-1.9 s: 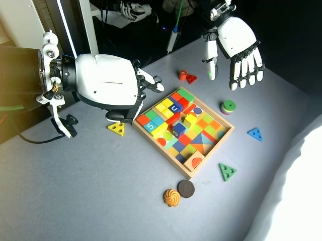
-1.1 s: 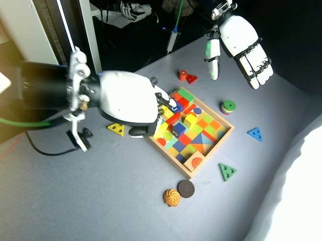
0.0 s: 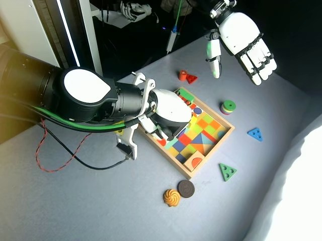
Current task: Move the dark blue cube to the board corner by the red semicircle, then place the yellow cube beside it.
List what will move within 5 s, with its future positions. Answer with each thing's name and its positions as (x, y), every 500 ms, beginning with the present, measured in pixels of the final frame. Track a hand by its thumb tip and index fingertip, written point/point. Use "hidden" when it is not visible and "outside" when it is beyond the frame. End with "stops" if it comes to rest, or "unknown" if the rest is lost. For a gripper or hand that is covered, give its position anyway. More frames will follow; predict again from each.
dark blue cube: (179, 130) hidden hidden hidden hidden hidden (182, 155) stops
left robot hand: (185, 112)/(184, 128) (179, 120)/(183, 132) (176, 124)/(182, 133) (175, 125)/(180, 134) (176, 128)/(181, 138) (176, 137)/(182, 146) (177, 145)/(183, 155) (181, 142)/(186, 153) (187, 135)/(191, 148) (187, 115)/(191, 130) (188, 103)/(192, 118)
right robot hand: (217, 78)/(258, 84) (214, 78)/(254, 86) (217, 76)/(258, 83) (216, 76)/(256, 82) (211, 76)/(249, 83) (210, 76)/(248, 84) (209, 77)/(247, 84) stops

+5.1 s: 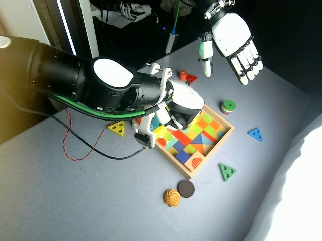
left robot hand: (188, 102)/(192, 116) (185, 110)/(192, 122) (186, 115)/(193, 124) (186, 116)/(192, 125) (184, 121)/(190, 130) (183, 131)/(190, 141) (184, 139)/(191, 149) (185, 143)/(192, 153) (187, 143)/(193, 154) (191, 143)/(196, 157) (192, 138)/(191, 156)

